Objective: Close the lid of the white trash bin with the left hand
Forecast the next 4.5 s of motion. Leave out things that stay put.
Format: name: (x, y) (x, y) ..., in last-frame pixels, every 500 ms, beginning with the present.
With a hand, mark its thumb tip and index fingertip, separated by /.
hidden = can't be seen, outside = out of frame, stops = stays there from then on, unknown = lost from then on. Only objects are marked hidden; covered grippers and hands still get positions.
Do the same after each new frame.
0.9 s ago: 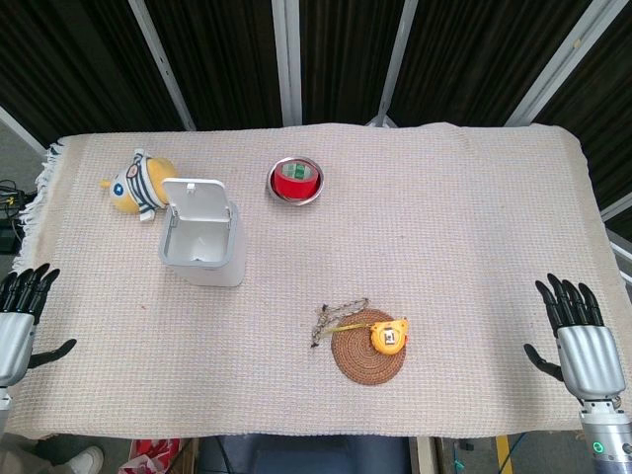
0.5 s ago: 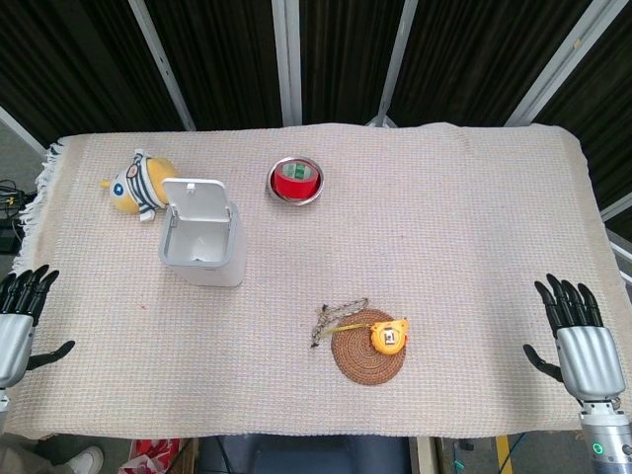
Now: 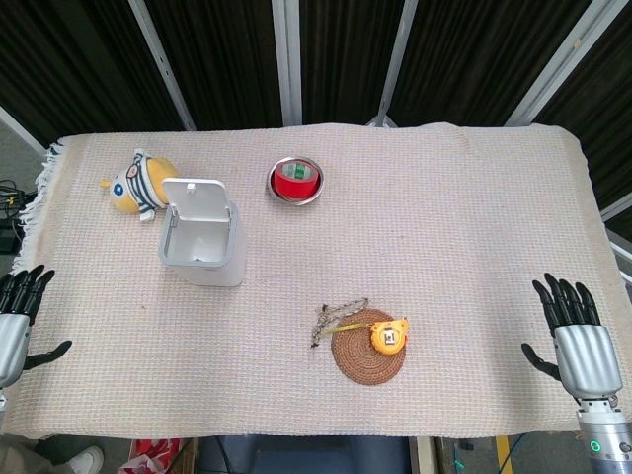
left robot hand: (70, 343)/(53, 271) (86, 272)/(79, 212) (113, 221)/(120, 172) (152, 209)/(164, 166) (173, 215)/(187, 185) (176, 238)/(193, 214) (177, 258)/(195, 236) (179, 267)/(197, 245) (182, 265)/(201, 240) (155, 288)/(165, 231)

